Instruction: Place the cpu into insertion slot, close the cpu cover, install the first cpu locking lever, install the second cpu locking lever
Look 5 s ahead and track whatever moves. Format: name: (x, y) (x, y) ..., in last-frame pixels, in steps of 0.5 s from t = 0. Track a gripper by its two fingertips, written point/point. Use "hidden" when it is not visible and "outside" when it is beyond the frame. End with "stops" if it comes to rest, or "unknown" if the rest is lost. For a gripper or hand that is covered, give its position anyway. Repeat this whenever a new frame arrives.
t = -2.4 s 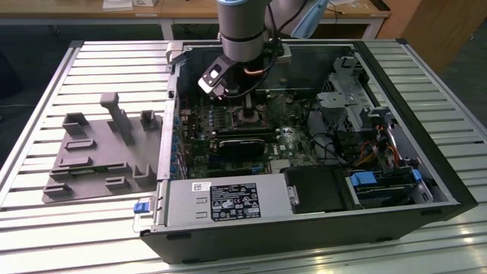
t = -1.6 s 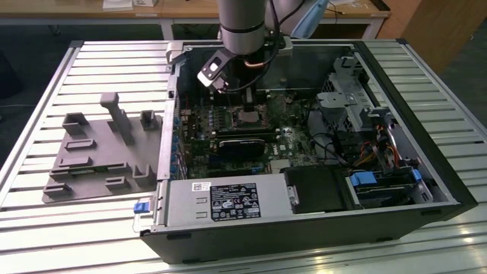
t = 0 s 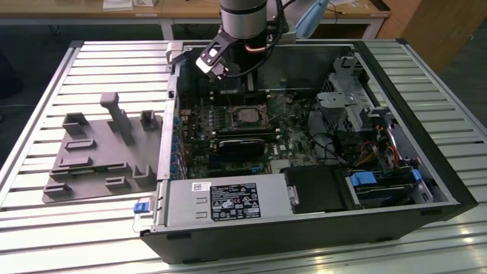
gripper: (251, 106)/(251, 106) (251, 106)/(251, 106) (251, 106)/(251, 106) (251, 105)/(251, 105) (251, 104)/(251, 104) (252, 104)/(252, 104) (256, 104)/(256, 104) (261, 103)/(261, 103) (265, 103)/(265, 103) (270, 103)/(270, 103) (276, 103)/(276, 103)

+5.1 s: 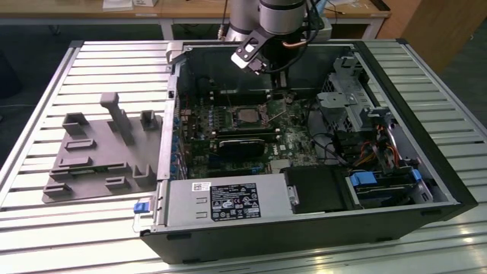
gripper: (276, 103)/(276, 103) (282, 102)/(282, 102) (288, 102)/(288, 102) (292, 102)/(292, 102) (293, 103)/(293, 103) (293, 105)/(293, 105) (292, 107)/(292, 107) (291, 108)/(291, 108) stops

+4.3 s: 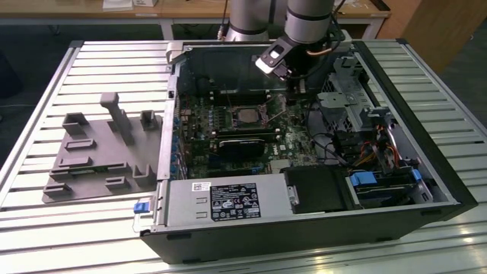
metal CPU socket cover: (275, 107) (275, 107) (274, 106) (273, 106) (272, 105) (270, 105) (267, 104) (264, 104) (251, 112) (249, 115) (249, 116)
gripper: (289, 108)/(289, 108) (288, 108)/(288, 108) (288, 108)/(288, 108) (286, 108)/(286, 108) (283, 108)/(283, 108) (278, 108)/(278, 108) (274, 109)/(274, 108) (270, 109)/(270, 109) (267, 109)/(267, 109) (266, 109)/(266, 109) (262, 109)/(262, 109)

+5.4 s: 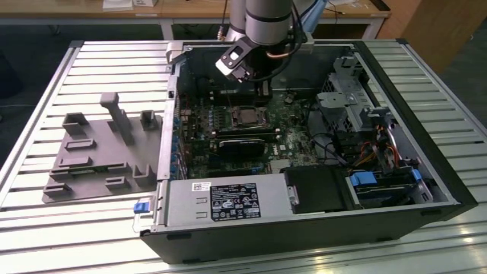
gripper: (259, 110)/(259, 110) (253, 112)/(253, 112) (251, 114)/(251, 113) stops

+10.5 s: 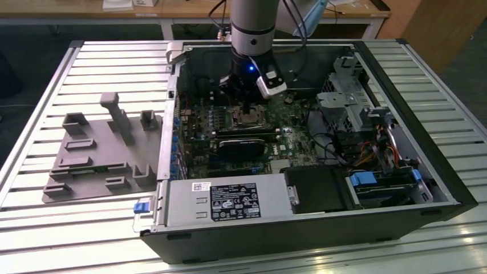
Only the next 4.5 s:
gripper: (246, 115)/(246, 115) (247, 116)/(247, 116) (246, 116)/(246, 116) (246, 117)/(246, 117) (245, 117)/(245, 117) (242, 118)/(242, 118) (240, 118)/(240, 118) stops

